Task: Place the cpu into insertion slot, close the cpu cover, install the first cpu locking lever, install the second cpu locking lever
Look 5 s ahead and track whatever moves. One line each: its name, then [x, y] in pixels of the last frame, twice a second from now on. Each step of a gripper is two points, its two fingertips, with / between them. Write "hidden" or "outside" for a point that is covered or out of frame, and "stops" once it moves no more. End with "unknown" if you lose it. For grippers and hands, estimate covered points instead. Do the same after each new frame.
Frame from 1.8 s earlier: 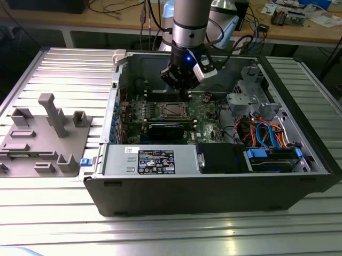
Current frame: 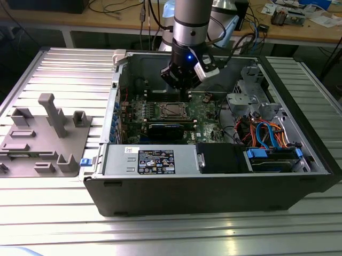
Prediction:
gripper: [182, 97]/[181, 97] [182, 96]/[182, 96] [182, 98]/[182, 98] [180, 99]/[180, 99] [179, 101]/[178, 101] [178, 103]/[178, 103] [178, 104]/[178, 104] [178, 104]/[178, 104] [178, 105]/[178, 105] stops

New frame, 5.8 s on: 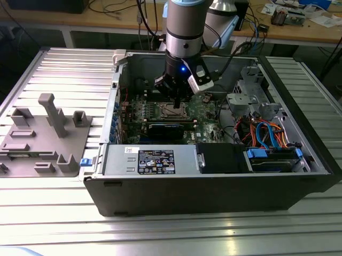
gripper: [177, 106]/[176, 106] [176, 108]/[176, 108] [175, 110]/[175, 110] [171, 111]/[171, 111] [169, 113]/[169, 113] [166, 113]/[165, 113] [165, 113]/[165, 113] stops

